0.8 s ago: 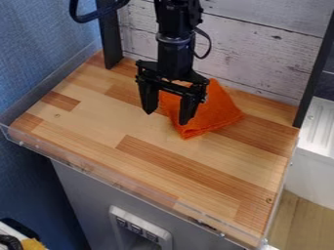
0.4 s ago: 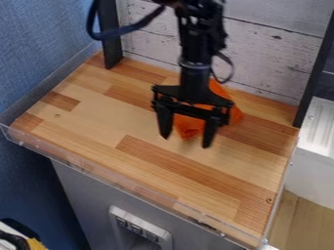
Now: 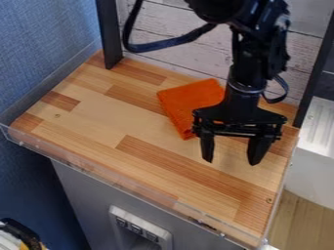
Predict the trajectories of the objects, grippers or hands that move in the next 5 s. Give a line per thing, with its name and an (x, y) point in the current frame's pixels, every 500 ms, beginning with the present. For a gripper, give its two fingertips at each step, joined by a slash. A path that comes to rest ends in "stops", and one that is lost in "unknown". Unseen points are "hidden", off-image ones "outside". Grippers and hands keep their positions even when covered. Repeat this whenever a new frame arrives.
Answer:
black robot gripper: (209, 162)/(253, 165) (224, 171)/(267, 166) (226, 180)/(267, 170) (223, 192)/(263, 181) (222, 200)/(265, 190) (225, 199)/(270, 187) (225, 188)/(271, 175) (226, 175)/(270, 162) (229, 162)/(273, 152) (235, 156)/(277, 150) (240, 156)/(282, 150)

